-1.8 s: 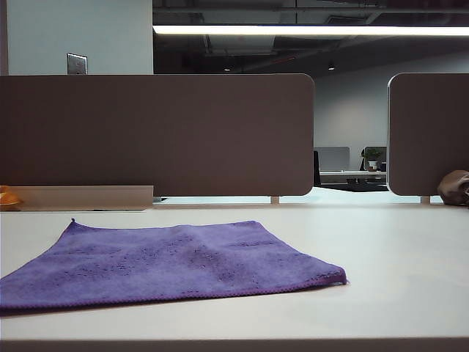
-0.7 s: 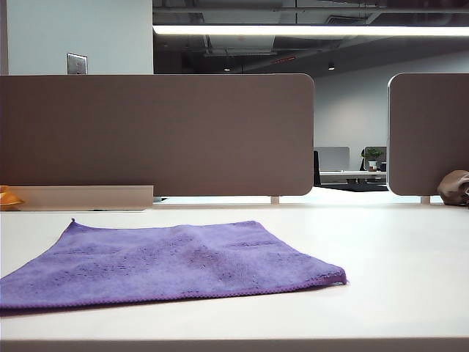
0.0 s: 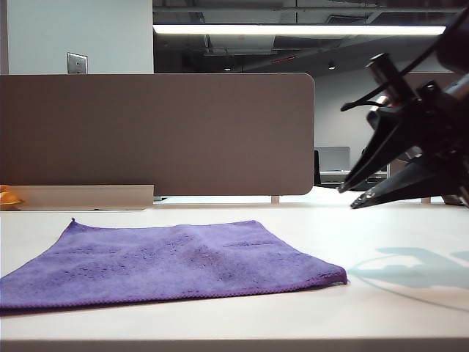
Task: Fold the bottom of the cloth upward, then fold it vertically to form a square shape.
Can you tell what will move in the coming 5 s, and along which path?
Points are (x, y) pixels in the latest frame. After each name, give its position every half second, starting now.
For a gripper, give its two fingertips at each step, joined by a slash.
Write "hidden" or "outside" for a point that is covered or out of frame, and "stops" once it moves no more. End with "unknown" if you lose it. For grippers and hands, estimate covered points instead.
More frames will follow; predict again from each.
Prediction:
robot's left gripper: outside outside outside outside outside (10, 313)/(24, 303) (14, 313)/(27, 303) (15, 312)/(28, 302) (18, 310)/(30, 302) stops
robot's right gripper: (341, 191)/(353, 206) (351, 232)/(373, 250) (344, 264)/(368, 285) (338, 261)/(361, 280) (322, 243)/(342, 261) (313, 259)/(333, 280) (313, 271)/(324, 282) (310, 265)/(325, 280) (317, 257)/(329, 267) (326, 266)/(343, 279) (315, 271)/(332, 286)

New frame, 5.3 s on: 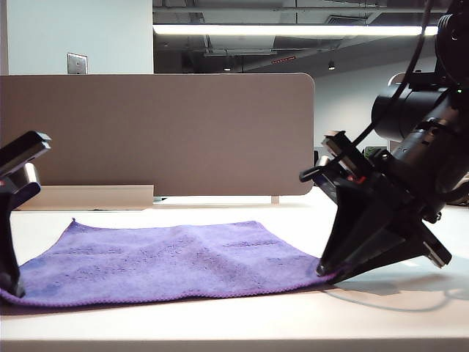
purple cloth: (166, 263) (169, 262) (178, 256) (200, 278) (192, 275) (189, 249) (180, 233) (183, 235) (188, 227) (177, 244) (175, 249)
robot's left gripper: (20, 309)/(30, 302) (22, 308)/(25, 306) (5, 290)/(8, 288) outside (17, 239)/(20, 236) (66, 191)/(68, 189) (55, 179)/(57, 177) (87, 184)/(89, 182) (104, 181)/(105, 179) (96, 188)/(126, 151) (98, 180)/(124, 148)
robot's right gripper: (321, 277)/(330, 285) (331, 283)/(332, 284) (356, 259)/(358, 260) (404, 309)/(406, 311) (371, 230)/(372, 232) (323, 184)/(324, 185) (296, 181)/(297, 182) (275, 160)/(276, 161) (305, 173)/(306, 174) (293, 153)/(317, 185) (297, 164)/(323, 196)

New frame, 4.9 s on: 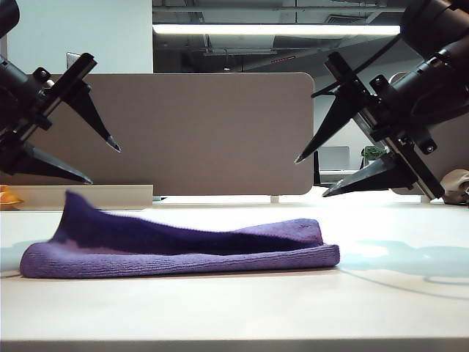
robot's left gripper: (98, 181)/(124, 149) (101, 184)/(127, 151) (101, 184)/(128, 151) (107, 181)/(132, 146) (114, 158)/(129, 136) (85, 183)/(86, 182) (68, 202)/(69, 200) (63, 206)/(65, 204) (61, 208)/(63, 207) (58, 210)/(60, 208) (61, 229)/(63, 228)
robot's right gripper: (297, 163)/(322, 195) (296, 200)/(324, 233) (291, 196)/(318, 227) (266, 164)/(285, 196) (259, 148)/(271, 173) (308, 189)/(330, 209) (326, 208)/(359, 231) (329, 223)/(362, 247) (312, 236)/(343, 262) (293, 252)/(309, 268) (296, 241)/(297, 242)

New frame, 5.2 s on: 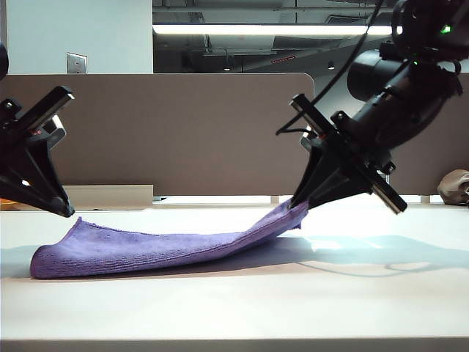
purple cloth: (167, 247) (163, 244) (154, 242) (137, 240) (121, 240) (108, 244) (103, 249) (103, 252) (105, 249) (106, 245) (108, 251)
robot's left gripper: (77, 217)/(78, 215) (90, 203)/(92, 201) (48, 129)/(49, 127) (26, 117)/(27, 115) (20, 84)/(21, 81) (16, 69)/(17, 67) (13, 67)/(15, 64) (4, 72)/(5, 70) (1, 74)/(3, 72) (9, 57)/(10, 54) (5, 28)/(6, 26)
robot's right gripper: (289, 213)/(290, 215) (253, 185)/(254, 186) (211, 188)/(213, 189) (137, 184)/(139, 185) (98, 184)/(100, 185) (66, 198)/(68, 199) (53, 180)/(93, 217) (100, 219)/(143, 246) (122, 247)/(164, 267) (130, 177)/(164, 196) (174, 170)/(175, 170)

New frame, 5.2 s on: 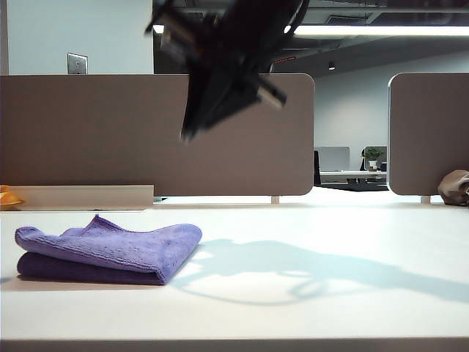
robot's right gripper: (184, 137)/(185, 137) outside outside outside outside (401, 37)/(402, 37) (403, 97)/(404, 98) (435, 201)/(436, 201) (447, 233)/(448, 233) (451, 240)/(452, 240) (450, 239)/(451, 239)

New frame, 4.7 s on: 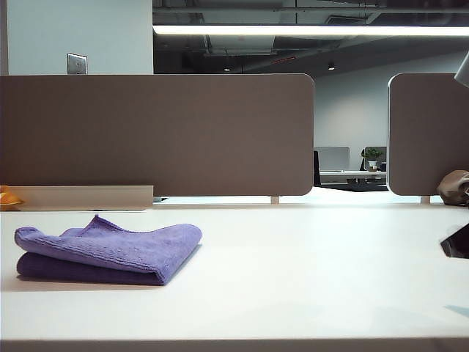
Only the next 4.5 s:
robot's right gripper: (451, 240)/(452, 240) (451, 232)/(452, 232) outside outside outside outside outside outside stops

